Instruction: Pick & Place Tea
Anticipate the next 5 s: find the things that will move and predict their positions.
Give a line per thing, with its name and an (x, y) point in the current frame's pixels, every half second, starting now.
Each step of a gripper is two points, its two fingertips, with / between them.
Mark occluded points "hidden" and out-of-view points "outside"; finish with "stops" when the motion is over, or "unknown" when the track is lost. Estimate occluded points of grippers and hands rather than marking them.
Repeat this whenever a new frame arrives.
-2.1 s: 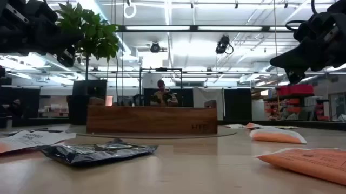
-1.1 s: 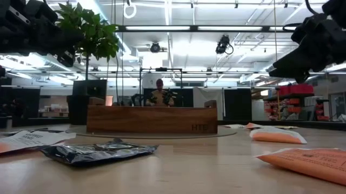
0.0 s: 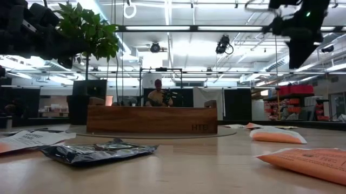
yellow-green tea packet: (284, 127) (284, 127) (284, 127) (283, 127) (282, 127) (268, 104) (245, 66) (222, 28) (218, 19) (215, 15) (213, 9)
robot's left gripper: (89, 48)/(89, 48) (89, 49)/(89, 48) (89, 48)/(89, 48) (89, 49)/(89, 49) (89, 49)/(89, 49) (89, 49)/(89, 49) (87, 48)/(86, 48) (87, 7)/(84, 3) outside outside outside
robot's right gripper: (293, 72)/(298, 71) (273, 98)/(280, 97) (275, 121)/(285, 119) (280, 132)/(290, 129) (281, 132)/(284, 131) (278, 122)/(278, 122) (236, 76)/(236, 76) (226, 22)/(226, 22) (223, 12)/(223, 12) (221, 4)/(221, 4) outside

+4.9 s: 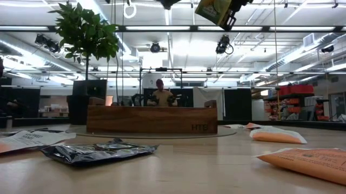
yellow-green tea packet: (213, 9) (212, 9) (211, 9) (209, 12) (198, 16) (167, 13) (140, 19) (136, 11) (136, 7) (140, 1) (141, 0)
robot's left gripper: outside outside outside outside (202, 6)/(202, 6) (158, 2)/(158, 2) (133, 5)/(133, 5) outside outside outside outside
robot's right gripper: outside outside outside outside outside/(229, 1) outside/(223, 2) (209, 5)/(204, 18) outside/(174, 8) outside/(157, 5) outside outside

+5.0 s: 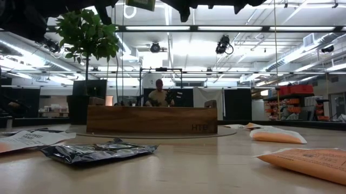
yellow-green tea packet: (141, 0) (142, 0) (142, 4) (137, 15) hidden hidden hidden hidden hidden hidden hidden
robot's left gripper: outside outside outside outside outside outside (123, 11)/(127, 1) (122, 18)/(126, 11) (123, 18)/(127, 11) (124, 20)/(128, 13) (124, 21)/(128, 14)
robot's right gripper: outside outside outside outside outside outside (200, 19)/(199, 30) (257, 65)/(255, 71) (199, 73)/(204, 78) (191, 94)/(191, 96) (192, 105)/(191, 104)

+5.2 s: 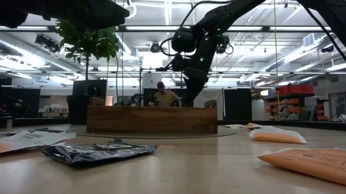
yellow-green tea packet: hidden hidden hidden hidden hidden hidden hidden hidden hidden (183, 92) (172, 59)
robot's right gripper: (187, 103)/(190, 103) (177, 88)/(182, 91) (178, 113)/(184, 114) (181, 119)/(189, 120) (182, 127)/(191, 126) (184, 127)/(190, 127) (185, 127)/(189, 126) (187, 125)/(189, 125) (187, 115)/(188, 115) (184, 90)/(185, 90) (179, 57)/(180, 57)

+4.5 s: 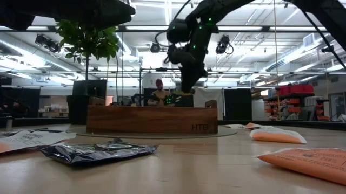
yellow-green tea packet: (183, 92) (172, 59) (161, 27) (153, 1) hidden hidden hidden hidden hidden hidden hidden
robot's left gripper: (131, 18)/(135, 11) (131, 18)/(135, 11) (131, 17)/(134, 10) (130, 8)/outside outside outside (135, 3)/outside outside outside outside outside
robot's right gripper: (184, 90)/(185, 90) (179, 57)/(180, 57) (161, 27)/(161, 27) (147, 1)/(147, 1) outside outside outside outside outside outside outside

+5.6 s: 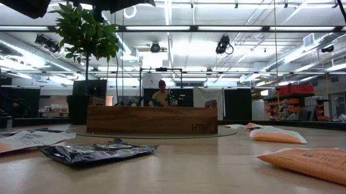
yellow-green tea packet: hidden hidden hidden (142, 0) (142, 3) (142, 5) (145, 9) (156, 9) (171, 3) (180, 0) (190, 0)
robot's left gripper: outside (139, 8)/(139, 8) outside outside (131, 7)/(131, 7) (131, 8)/(131, 8) (131, 9)/(131, 8) (130, 13)/(131, 8) (124, 8)/(126, 6) (127, 10)/(130, 7) outside
robot's right gripper: outside outside outside outside outside outside outside (158, 5)/(158, 5) outside outside outside

